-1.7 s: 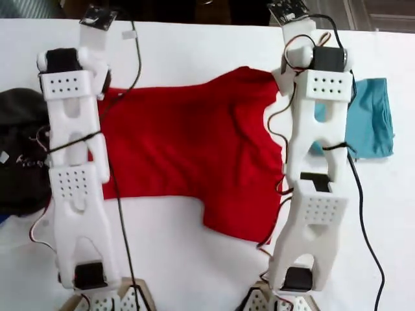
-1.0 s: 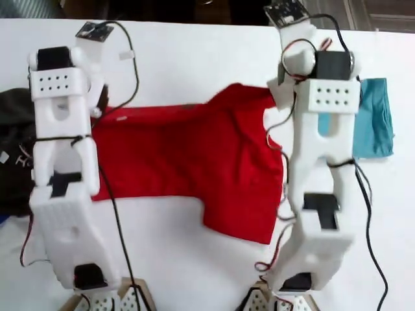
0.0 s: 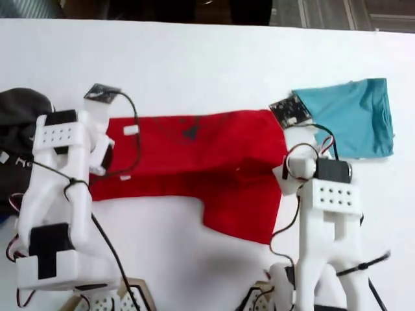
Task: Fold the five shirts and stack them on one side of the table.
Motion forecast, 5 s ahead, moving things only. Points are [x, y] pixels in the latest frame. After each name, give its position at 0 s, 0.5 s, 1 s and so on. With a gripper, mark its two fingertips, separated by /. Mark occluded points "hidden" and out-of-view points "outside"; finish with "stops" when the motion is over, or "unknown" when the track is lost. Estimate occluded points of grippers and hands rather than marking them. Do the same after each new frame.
left gripper: [97, 177]/[101, 177] [100, 184]/[104, 184] [101, 186]/[105, 186] [101, 193]/[108, 193] [84, 182]/[107, 182] [93, 142]/[108, 140] [102, 132]/[115, 129] [105, 125]/[116, 122] [100, 120]/[111, 117] [99, 125]/[109, 123] [98, 150]/[108, 149]
right gripper: [283, 181]/[281, 176] [281, 198]/[278, 192] [277, 210]/[274, 205] [276, 215]/[273, 205] [287, 196]/[281, 176] [269, 143]/[262, 124] [258, 129]/[254, 117] [254, 119]/[251, 110] [259, 109]/[256, 99] [262, 111]/[258, 99] [261, 144]/[256, 128]

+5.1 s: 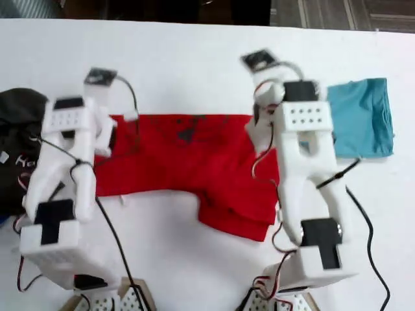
left gripper: [97, 155]/[108, 154] [103, 178]/[113, 176] stops
right gripper: [261, 150]/[255, 134] [237, 205]/[230, 192] [230, 214]/[221, 201] [221, 224]/[212, 210] [219, 228]/[209, 214] [224, 226]/[214, 213] [225, 231]/[215, 218] [225, 235]/[215, 222] [225, 240]/[214, 227] [224, 244]/[213, 231] [218, 233]/[212, 226]

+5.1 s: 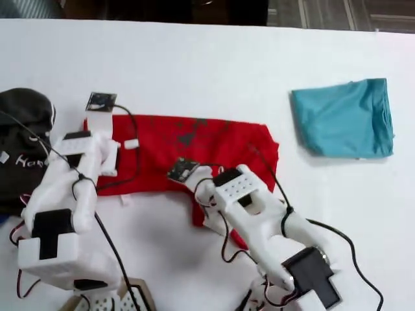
red shirt: [191, 166] [186, 161] [182, 156] stops
right gripper: [216, 228]/[211, 224] [229, 191]/[225, 186] [228, 154]/[224, 150] [228, 138]/[223, 132] [217, 151]/[211, 142] [205, 157]/[197, 143] [220, 156]/[211, 139] [245, 166]/[236, 148] [257, 187]/[249, 173] [241, 179]/[233, 164] [225, 167]/[216, 150]

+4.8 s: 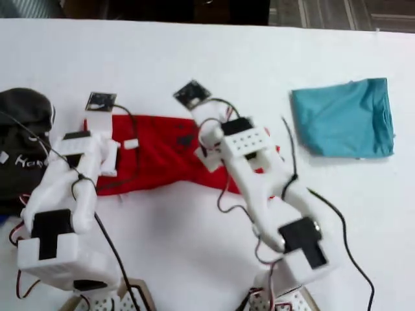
left gripper: [103, 178]/[113, 175] [103, 178]/[113, 175] [103, 178]/[113, 175] [100, 169]/[111, 166] [97, 161]/[108, 157] [75, 149]/[104, 141] [79, 156]/[109, 151] [82, 154]/[109, 151] [86, 153]/[110, 154] [81, 155]/[107, 158] [70, 158]/[95, 159]
right gripper: [212, 170]/[203, 154] [244, 162]/[236, 144] [276, 154]/[268, 135] [274, 178]/[268, 161] [272, 203]/[268, 188] [272, 203]/[268, 188] [272, 203]/[268, 188] [273, 203]/[270, 188] [275, 205]/[271, 189] stops

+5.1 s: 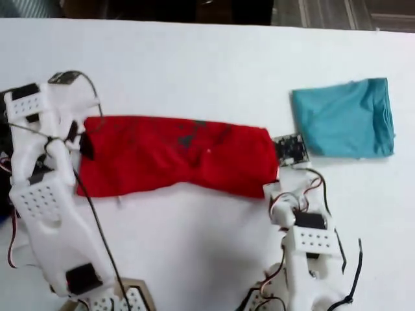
red shirt: [179, 156] [179, 156] [180, 156] [181, 156] [195, 156] [215, 157] [221, 158] [226, 158] stops
left gripper: [68, 158]/[93, 159] [79, 159]/[104, 158] [89, 153]/[106, 152] [99, 146]/[108, 146] [147, 145]/[152, 145] [211, 147]/[216, 147] [235, 148]/[240, 149] [259, 149]/[265, 150] [208, 134]/[217, 133] [224, 147]/[232, 148] [228, 145]/[236, 145]
right gripper: [273, 207]/[269, 190] [273, 207]/[269, 190] [280, 204]/[279, 186] [288, 200]/[289, 181] [295, 199]/[298, 180] [301, 200]/[306, 181] stops

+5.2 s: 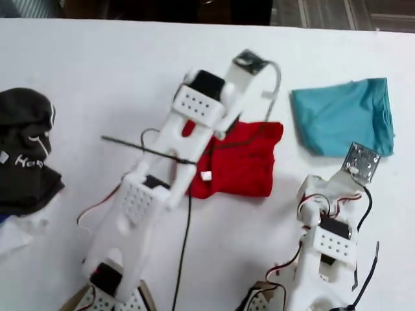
left gripper: [213, 135]/[222, 135] [213, 147]/[222, 147] [236, 158]/[244, 160] [222, 152]/[229, 153] [236, 166]/[243, 168] [249, 171]/[257, 173] [247, 170]/[255, 172] [254, 183]/[262, 185] [232, 162]/[241, 163] [180, 129]/[191, 130] [126, 132]/[139, 132]
right gripper: [302, 200]/[307, 181] [302, 200]/[307, 181] [313, 202]/[320, 183] [315, 202]/[323, 183] [315, 202]/[324, 184] [316, 203]/[324, 185] [316, 203]/[324, 185] [316, 203]/[324, 185] [311, 200]/[318, 182] [303, 169]/[306, 150] [285, 126]/[283, 110]

